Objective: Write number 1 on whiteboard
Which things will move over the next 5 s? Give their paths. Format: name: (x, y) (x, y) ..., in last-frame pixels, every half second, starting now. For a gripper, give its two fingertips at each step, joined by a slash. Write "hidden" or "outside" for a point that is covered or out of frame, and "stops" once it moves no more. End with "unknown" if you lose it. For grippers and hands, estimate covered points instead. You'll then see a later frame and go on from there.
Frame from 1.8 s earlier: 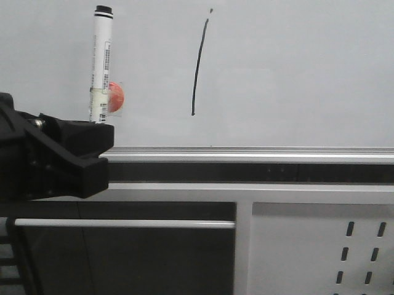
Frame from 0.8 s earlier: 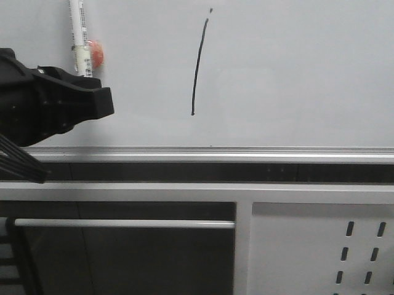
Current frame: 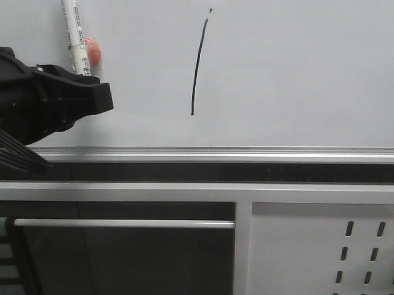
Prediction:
white marker with red magnet: (78, 39) (78, 38) (84, 49) (97, 61) (106, 50) (108, 44) (108, 56) (104, 59) (99, 60) (97, 62) (97, 64)
robot's left gripper: (84, 90)/(91, 89) (77, 88)/(83, 87) (100, 104)/(106, 102) (108, 122)/(113, 121) (108, 103)/(112, 103) (115, 96)/(119, 95) (120, 104)/(124, 104) (118, 110)/(122, 109) (109, 107)/(114, 106) (109, 108)/(114, 107) (101, 106)/(121, 100)

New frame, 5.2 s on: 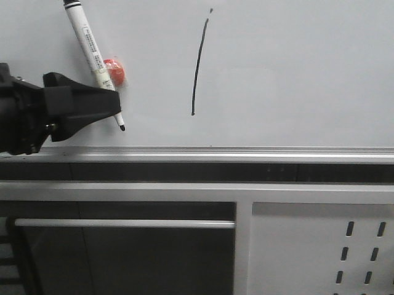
robot's left gripper: (90, 110)/(111, 102) (38, 102)/(57, 95) outside outside outside stops

